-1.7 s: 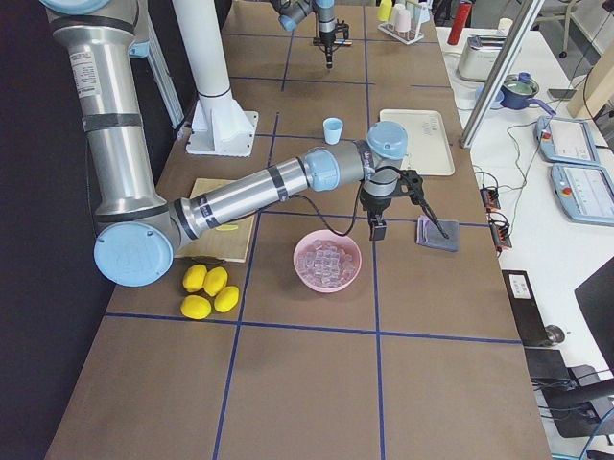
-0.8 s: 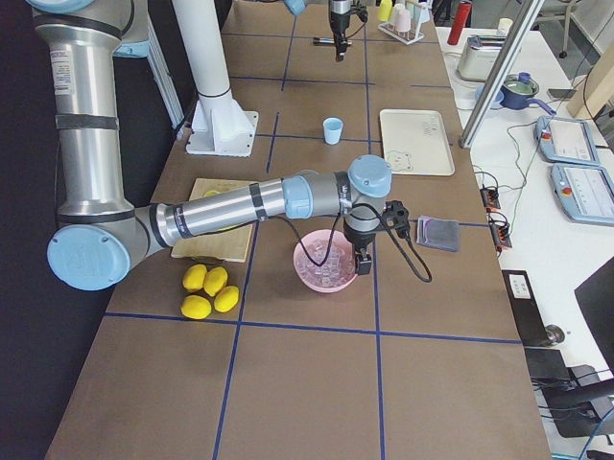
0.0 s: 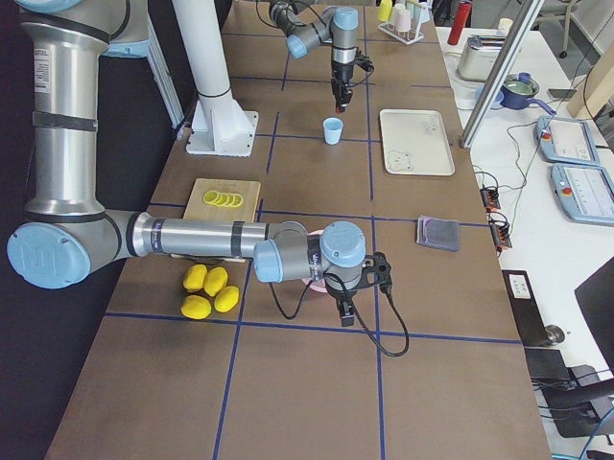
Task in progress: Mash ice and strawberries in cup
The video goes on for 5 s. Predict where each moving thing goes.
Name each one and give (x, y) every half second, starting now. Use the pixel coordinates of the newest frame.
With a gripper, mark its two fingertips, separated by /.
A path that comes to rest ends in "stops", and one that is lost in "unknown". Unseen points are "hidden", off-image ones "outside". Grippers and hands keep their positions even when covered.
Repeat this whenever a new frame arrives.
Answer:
small red strawberry: (340, 110) (337, 116) (335, 121) (332, 126) stops
robot's left gripper: (338, 109)/(341, 113) (332, 117)/(335, 121) (332, 117)/(335, 121) (332, 115)/(337, 121) (336, 102)/(343, 112) (348, 73)/(352, 83) (349, 41)/(349, 51) (345, 23)/(342, 33) (344, 28)/(342, 37) (343, 33)/(342, 42) (344, 36)/(344, 44)
robot's right gripper: (339, 284)/(345, 317) (340, 282)/(346, 316) (341, 281)/(347, 314) (344, 279)/(350, 312) (344, 281)/(350, 314) (346, 289)/(353, 322) (347, 289)/(353, 322) (347, 288)/(354, 321) (348, 287)/(355, 320) stops

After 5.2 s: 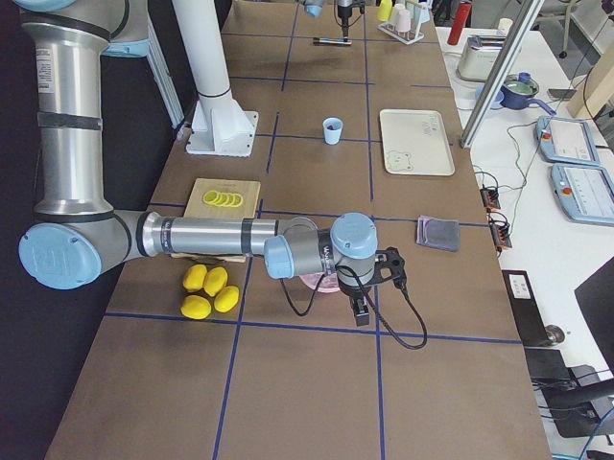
metal muddler with black tip: (332, 42) (332, 42) (332, 42) (332, 42) (332, 42) (339, 36) (348, 28) (356, 28) (364, 32) (352, 39) (338, 46)
robot's left gripper: (344, 36)/(344, 45) (343, 38)/(343, 46) (342, 40)/(342, 48) (342, 41)/(341, 49) (341, 44)/(341, 49) (345, 43)/(345, 46) (359, 30)/(358, 32) (378, 13)/(376, 16) (379, 25)/(376, 28) (363, 37)/(358, 37) (351, 37)/(345, 36)

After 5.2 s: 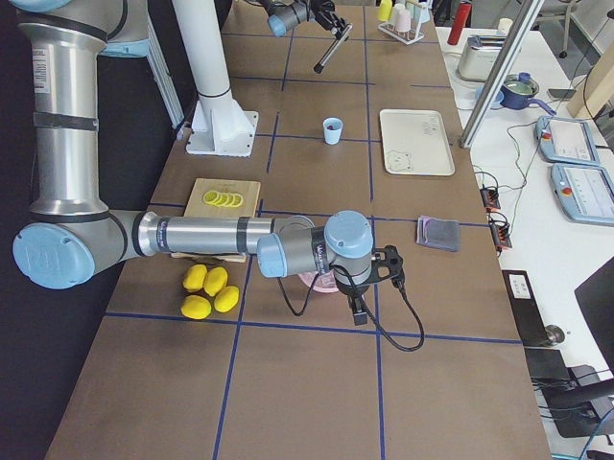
metal muddler with black tip: (333, 49) (334, 59) (336, 69) (338, 76) (341, 80) (342, 85) (342, 91) (342, 97) (341, 101) (340, 106) (340, 108)
robot's left gripper: (346, 40)/(341, 39) (346, 55)/(340, 55) (346, 57)/(341, 58) (347, 67)/(341, 68) (349, 67)/(343, 69) (350, 74)/(345, 76) (350, 81)/(344, 82) (350, 86)/(344, 87) (347, 90)/(342, 92) (347, 94)/(342, 96) (347, 96)/(342, 98)

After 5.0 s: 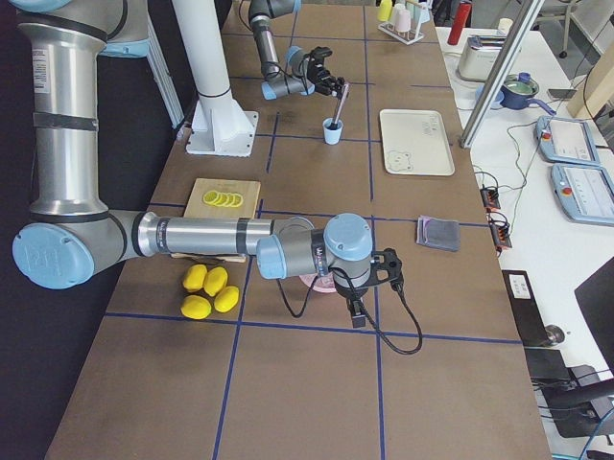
metal muddler with black tip: (340, 108) (340, 110) (340, 109) (342, 100) (344, 79) (347, 57) (353, 49) (360, 47) (352, 41) (346, 37) (340, 37)
robot's left gripper: (347, 96)/(342, 98) (348, 98)/(342, 100) (348, 98)/(342, 100) (349, 88)/(344, 90) (352, 59)/(346, 61) (356, 38)/(350, 38) (368, 43)/(364, 43) (373, 39)/(372, 40) (366, 34)/(365, 36) (356, 37)/(356, 39) (349, 40)/(349, 42)

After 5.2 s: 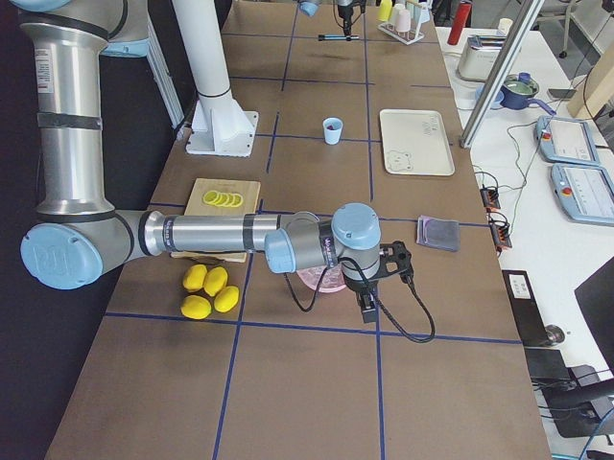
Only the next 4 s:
robot's left gripper: (348, 40)/(348, 43) (345, 40)/(345, 44) (345, 40)/(344, 44) (346, 34)/(345, 45) (348, 28)/(345, 39) (350, 8)/(347, 17) outside/(344, 3) outside outside
robot's right gripper: (360, 282)/(368, 316) (360, 281)/(368, 314) (360, 279)/(368, 312) (359, 278)/(368, 311) (358, 279)/(365, 312) (356, 281)/(363, 314) (353, 285)/(360, 319) (350, 287)/(356, 321) (349, 288)/(354, 322)

